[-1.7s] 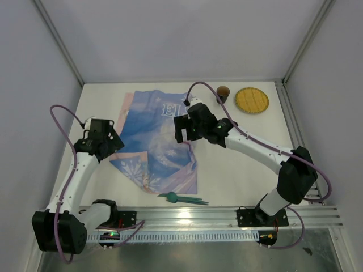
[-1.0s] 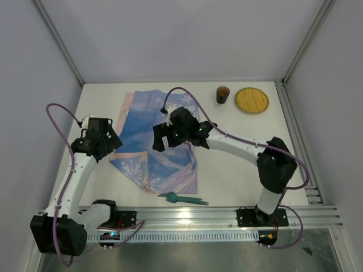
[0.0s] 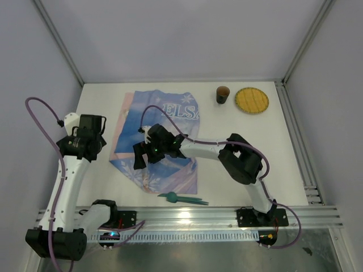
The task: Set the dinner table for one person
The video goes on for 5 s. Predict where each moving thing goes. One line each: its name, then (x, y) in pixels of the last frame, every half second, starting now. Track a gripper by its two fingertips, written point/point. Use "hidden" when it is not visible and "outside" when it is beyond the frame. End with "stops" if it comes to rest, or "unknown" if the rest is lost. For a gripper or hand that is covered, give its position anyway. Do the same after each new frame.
robot's left gripper: (75, 157)/(93, 145) (75, 160)/(93, 147) (75, 162)/(94, 149) (75, 162)/(93, 149) (76, 161)/(94, 149) (77, 162)/(95, 150) (82, 164)/(99, 153) (88, 164)/(104, 155) (93, 164)/(108, 156) (99, 166)/(113, 159) (103, 168)/(116, 162)
robot's right gripper: (135, 168)/(148, 161) (130, 153)/(144, 145) (135, 158)/(149, 149) (136, 162)/(150, 155) (135, 162)/(148, 155) (137, 163)/(143, 160) (136, 164)/(143, 160) (142, 162)/(142, 162) (143, 161)/(143, 161) (140, 139)/(140, 139) (164, 121)/(164, 121)

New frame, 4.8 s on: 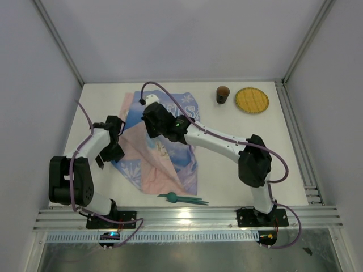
blue and pink Elsa cloth: (158, 141) (162, 140) (166, 140) (168, 139) (169, 139) (170, 139) (170, 139) (170, 139) (171, 136) (174, 123) (179, 104)
robot's left gripper: (102, 168)/(115, 162) (103, 169)/(116, 163) (108, 164)/(120, 159) (128, 157)/(140, 153) (128, 161)/(139, 159) (129, 164)/(139, 161) (131, 163)/(141, 160) (137, 162)/(137, 162) (134, 149)/(134, 149) (119, 101)/(119, 101) (75, 78)/(75, 78)
robot's right gripper: (149, 128)/(149, 128) (206, 101)/(206, 101) (230, 106)/(230, 106) (233, 110)/(233, 110) (232, 112)/(232, 112) (231, 113)/(231, 113) (228, 112)/(228, 112) (227, 112)/(227, 112) (228, 108)/(228, 108) (242, 83)/(242, 83) (266, 40)/(266, 40)

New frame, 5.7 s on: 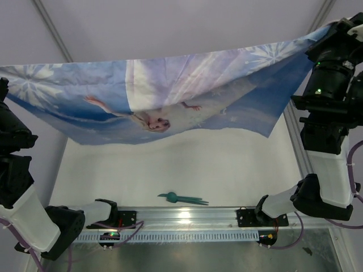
blue and pink Elsa cloth: (170, 91) (169, 124) (172, 137) (175, 141) (174, 144) stops
robot's left gripper: outside (13, 56)/(13, 56) (77, 60)/(77, 60) (105, 77)/(106, 77) (103, 89)/(121, 83) (103, 91)/(123, 85) (116, 122)/(133, 121) (121, 139)/(138, 137) (129, 141)/(146, 139) (136, 138)/(153, 136) (165, 118)/(182, 114)
robot's right gripper: (338, 22)/(338, 22) (321, 32)/(321, 32) (267, 51)/(267, 51) (228, 80)/(228, 80) (211, 87)/(231, 87) (210, 92)/(229, 91) (208, 115)/(227, 113) (211, 133)/(229, 133) (213, 153)/(230, 156) (212, 156)/(230, 160) (215, 140)/(232, 148)

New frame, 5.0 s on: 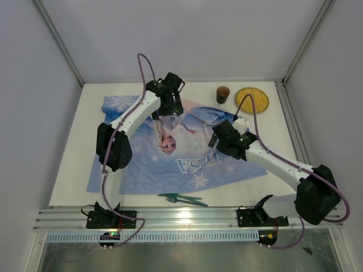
blue and pink Elsa cloth: (174, 146) (174, 146) (174, 146) (174, 146) (174, 146) (174, 146) (172, 144) (156, 142) (149, 142) (143, 142) (143, 142)
robot's left gripper: (160, 120)/(177, 116) (181, 124)/(197, 123) (186, 109)/(203, 109) (185, 110)/(200, 111) (185, 112)/(199, 112) (193, 112)/(194, 112) (183, 101)/(183, 101) (148, 62)/(148, 62) (120, 57)/(120, 57) (123, 67)/(123, 67) (124, 73)/(124, 73)
robot's right gripper: (214, 144)/(231, 152) (219, 133)/(236, 142) (223, 135)/(241, 144) (225, 135)/(243, 143) (225, 137)/(244, 144) (222, 138)/(241, 145) (220, 137)/(238, 144) (217, 138)/(235, 145) (187, 147)/(202, 145) (153, 178)/(163, 169) (152, 192)/(161, 180)

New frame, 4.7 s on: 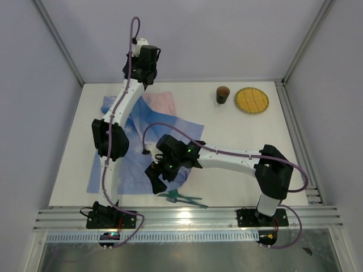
blue and pink Elsa cloth: (143, 142) (143, 142) (143, 142) (143, 142) (142, 141) (142, 141) (151, 135) (160, 130) (168, 130) (175, 130) (168, 133)
robot's left gripper: (124, 70)/(124, 70) (124, 74)/(124, 74) (123, 74)/(123, 74) (123, 77)/(123, 77) (120, 74)/(120, 74) (120, 74)/(120, 74) (116, 72)/(116, 72) (117, 74)/(117, 74) (98, 74)/(98, 74) (69, 82)/(69, 82) (44, 97)/(44, 97)
robot's right gripper: (155, 192)/(163, 179) (150, 184)/(160, 171) (152, 199)/(157, 182) (148, 202)/(153, 184) (147, 195)/(152, 179) (146, 186)/(146, 186) (165, 166)/(165, 166) (194, 131)/(194, 131) (242, 114)/(242, 114) (260, 117)/(260, 117) (262, 116)/(262, 116)

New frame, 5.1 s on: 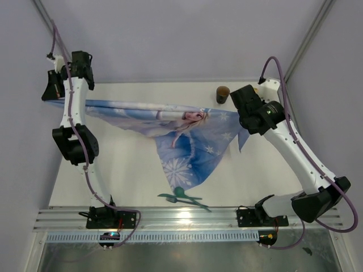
blue and pink Elsa cloth: (167, 133) (156, 141) (154, 145) (153, 146) (153, 146) (155, 147) (155, 147) (155, 147) (165, 153) (167, 156) (166, 157)
robot's left gripper: (43, 98)/(43, 98) (47, 106)/(47, 106) (49, 105)/(49, 105) (52, 106)/(52, 106) (56, 105)/(56, 105) (69, 101)/(69, 101) (71, 101)/(71, 101) (71, 101)/(71, 101) (69, 102)/(73, 101) (68, 102)/(73, 101) (114, 100)/(118, 100)
robot's right gripper: (261, 115)/(261, 115) (228, 121)/(247, 122) (223, 124)/(241, 121) (198, 133)/(216, 125) (183, 154)/(197, 144) (177, 170)/(192, 162) (175, 174)/(190, 166) (178, 177)/(193, 169) (196, 180)/(213, 177) (214, 177)/(232, 176) (207, 162)/(225, 160)

